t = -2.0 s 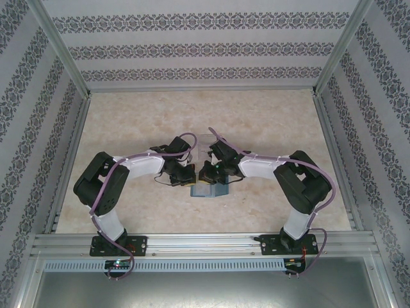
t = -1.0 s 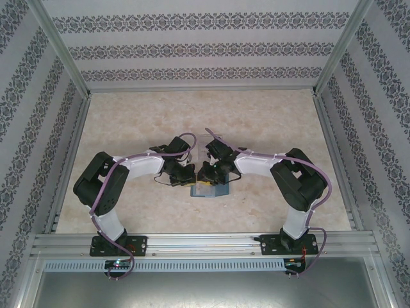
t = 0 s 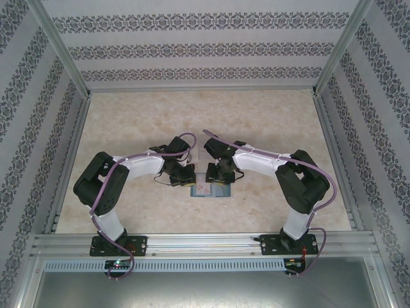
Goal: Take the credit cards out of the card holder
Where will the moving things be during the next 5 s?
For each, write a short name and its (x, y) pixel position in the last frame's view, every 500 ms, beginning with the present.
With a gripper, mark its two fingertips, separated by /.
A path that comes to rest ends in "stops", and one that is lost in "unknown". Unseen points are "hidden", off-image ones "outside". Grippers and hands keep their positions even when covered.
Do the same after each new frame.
robot's right gripper: (211, 182)/(219, 183) (216, 182)/(221, 183) (214, 180)/(214, 180) (218, 181)/(219, 181) (223, 183)/(227, 183) (225, 184)/(231, 184) (225, 181)/(232, 182) (219, 177)/(225, 178) (209, 179)/(212, 180) stops

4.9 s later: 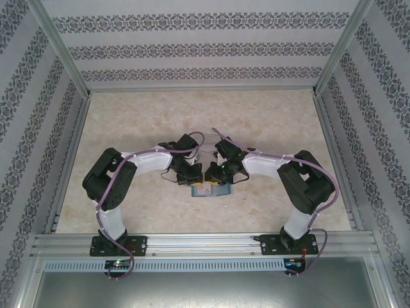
pink patterned credit card: (204, 184) (206, 184) (206, 184) (206, 184) (206, 184) (206, 184) (206, 184) (209, 184) (215, 184) stops
robot's right gripper: (206, 181)/(210, 182) (209, 181)/(212, 182) (210, 180)/(214, 181) (211, 182)/(215, 183) (210, 182)/(214, 183) (210, 182)/(213, 183) (211, 182)/(212, 182) (216, 181)/(216, 182) (223, 181)/(223, 181) (224, 181)/(225, 181) (221, 181)/(224, 181)

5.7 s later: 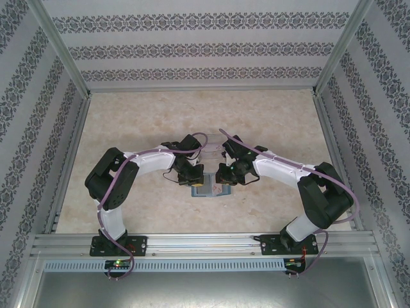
pink patterned credit card: (216, 184) (216, 183) (218, 182) (220, 181) (224, 175) hidden hidden hidden (213, 145) (212, 146) (211, 148)
robot's left gripper: (201, 185)/(201, 185) (202, 185)/(202, 185) (202, 185)/(202, 185) (202, 184)/(202, 184) (200, 182)/(202, 182) (198, 182)/(199, 182) (193, 180)/(194, 180) (187, 181)/(189, 181) stops
robot's right gripper: (218, 182)/(221, 183) (219, 182)/(220, 183) (219, 182)/(221, 182) (221, 180)/(222, 180) (223, 170)/(223, 170) (224, 165)/(224, 164) (224, 163)/(224, 163) (216, 146)/(216, 146) (213, 142)/(213, 142) (212, 143)/(212, 143) (214, 147)/(214, 146)

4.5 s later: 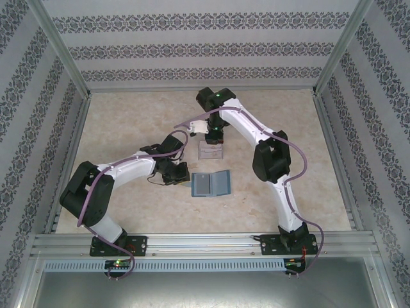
robot's left gripper: (186, 181)/(188, 180) (186, 182)/(187, 181) (186, 182)/(188, 181) (187, 182)/(188, 181) (188, 180)/(190, 180) (192, 176)/(193, 176) (194, 175)/(194, 175) (194, 178)/(194, 178) (192, 182)/(192, 182) stops
robot's right gripper: (212, 143)/(212, 143) (214, 147)/(214, 146) (213, 150)/(213, 149) (215, 150)/(216, 146) (217, 147)/(218, 143) (212, 149)/(215, 147) (211, 158)/(214, 159) (205, 168)/(207, 168) (200, 177)/(201, 178) (198, 183)/(199, 183) (198, 186)/(200, 187)

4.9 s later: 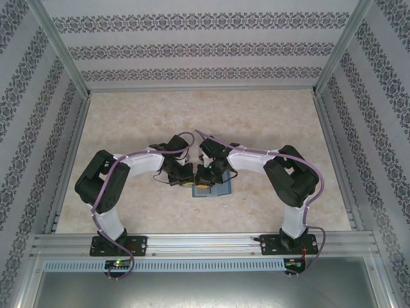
robot's left gripper: (192, 183)/(192, 183) (192, 183)/(192, 183) (192, 183)/(192, 183) (197, 182)/(197, 182) stops
robot's right gripper: (197, 186)/(199, 186) (199, 186)/(202, 187) (201, 187)/(206, 187) (203, 187)/(208, 188) (206, 187)/(212, 187) (211, 186)/(218, 186) (216, 184)/(221, 183) (217, 181)/(218, 181) (223, 182)/(223, 182) (225, 185)/(229, 184) (229, 185)/(234, 184)

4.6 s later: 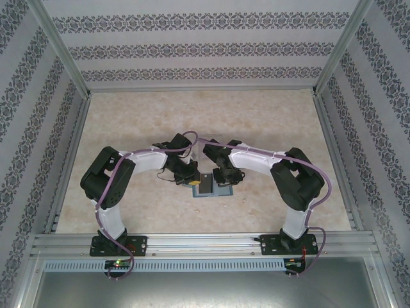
robot's right gripper: (225, 185)/(229, 184) (229, 184)/(234, 184) (227, 181)/(231, 181) (215, 183)/(218, 184) (211, 181)/(213, 182) (211, 183)/(214, 184) (213, 183)/(215, 184) (209, 181)/(212, 182) (212, 182)/(215, 184) (210, 179)/(213, 180) (209, 180)/(212, 181)

